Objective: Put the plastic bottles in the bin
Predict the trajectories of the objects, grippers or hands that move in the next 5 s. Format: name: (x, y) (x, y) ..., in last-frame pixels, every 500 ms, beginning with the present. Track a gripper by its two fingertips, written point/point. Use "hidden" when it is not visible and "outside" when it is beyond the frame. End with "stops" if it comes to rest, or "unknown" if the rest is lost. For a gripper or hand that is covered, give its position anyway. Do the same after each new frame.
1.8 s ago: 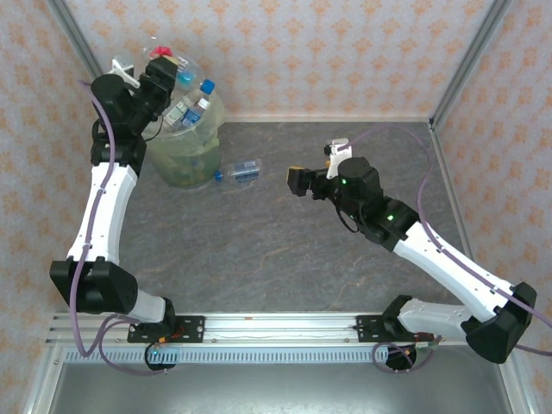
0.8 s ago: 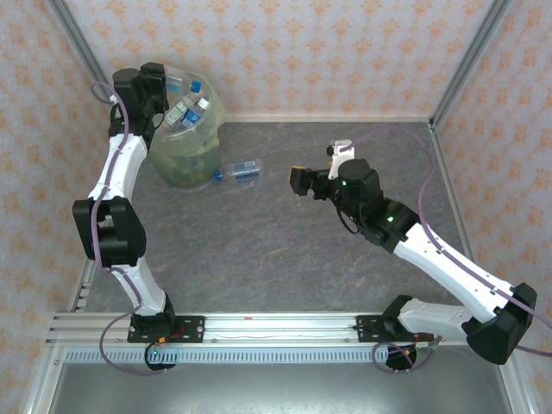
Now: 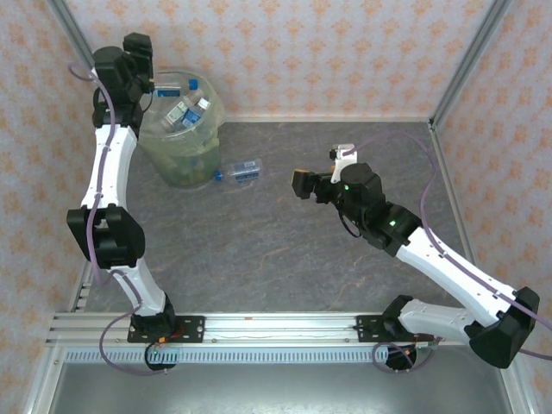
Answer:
large clear bottle with blue cap: (169, 87) (168, 89) (167, 91) (165, 92) (164, 93) (163, 95) (161, 98) (158, 100) stops
robot's left gripper: (146, 67)/(143, 41) (145, 67)/(147, 44) (145, 73)/(148, 50) (145, 56)/(148, 32) (158, 75)/(163, 53) (148, 76)/(153, 52) (154, 56)/(159, 33) (167, 77)/(173, 55) (156, 67)/(164, 40) (162, 83)/(181, 60) (138, 113)/(164, 93)
robot's right gripper: (299, 172)/(331, 168) (300, 172)/(332, 170) (300, 172)/(332, 170) (300, 173)/(332, 171) (302, 176)/(334, 174) (304, 176)/(335, 175) (304, 177)/(335, 176) (305, 178)/(336, 178) (304, 179)/(334, 178) (283, 180)/(313, 180) (257, 161)/(284, 166)

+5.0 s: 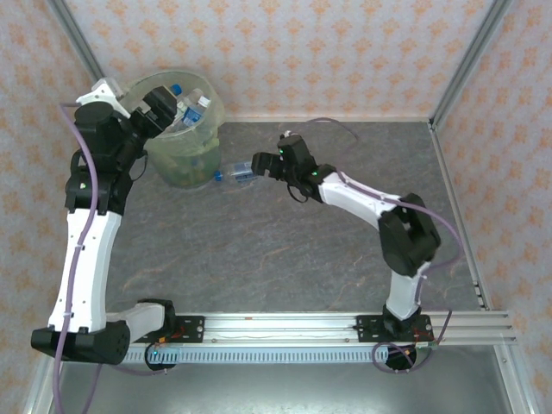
small clear bottle with blue label and cap: (241, 172) (241, 172) (249, 182) (269, 196) (272, 198) (272, 198) (270, 198) (268, 191) (255, 162) (246, 156) (242, 156)
robot's left gripper: (138, 113)/(165, 93) (129, 126)/(157, 106) (129, 132)/(157, 111) (140, 141)/(167, 122) (156, 154)/(181, 136) (168, 162)/(189, 143) (165, 156)/(186, 136) (168, 148)/(189, 128) (177, 115)/(193, 100) (212, 128)/(229, 120) (223, 133)/(237, 129)
robot's right gripper: (258, 162)/(285, 166) (248, 150)/(273, 161) (248, 163)/(273, 172) (262, 193)/(290, 196) (267, 204)/(294, 206) (270, 215)/(286, 215) (270, 216)/(284, 216) (274, 216)/(282, 215) (263, 192)/(272, 189) (253, 186)/(262, 182) (248, 187)/(257, 182)

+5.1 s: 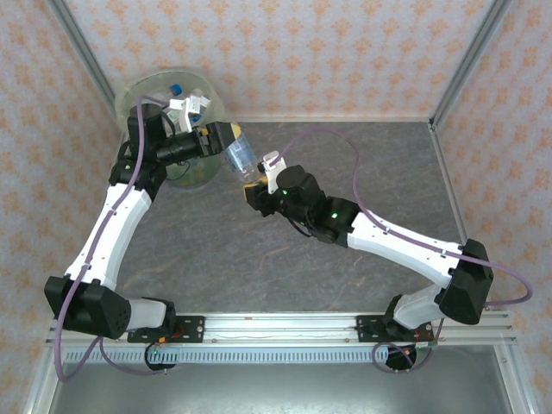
small clear bottle with blue label and cap: (241, 157) (241, 158) (227, 132) (214, 113) (203, 102) (191, 90) (187, 85) (185, 90) (188, 93) stops
robot's left gripper: (226, 134)/(238, 130) (232, 133)/(240, 131) (220, 109)/(231, 107) (172, 75)/(187, 69) (133, 52)/(151, 44) (151, 64)/(168, 58) (163, 58)/(181, 55) (172, 75)/(189, 73) (161, 57)/(190, 53) (176, 55)/(186, 53) (171, 72)/(181, 69)
robot's right gripper: (248, 187)/(256, 183) (245, 188)/(259, 181) (249, 186)/(281, 174) (260, 179)/(294, 170) (262, 177)/(296, 169) (262, 179)/(296, 172) (265, 180)/(299, 173) (266, 179)/(300, 174) stops

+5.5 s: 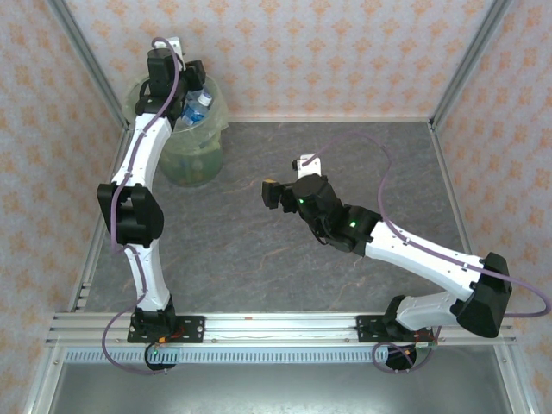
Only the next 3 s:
robot's left gripper: (185, 68)/(197, 66) (170, 67)/(199, 60) (129, 79)/(162, 64) (133, 180)/(162, 164) (133, 216)/(162, 200) (143, 205)/(173, 193) (148, 198)/(178, 188)
robot's right gripper: (270, 182)/(304, 177) (271, 182)/(305, 178) (293, 172)/(328, 171) (341, 171)/(376, 179) (387, 187)/(417, 203) (389, 188)/(418, 203) (381, 189)/(410, 199)

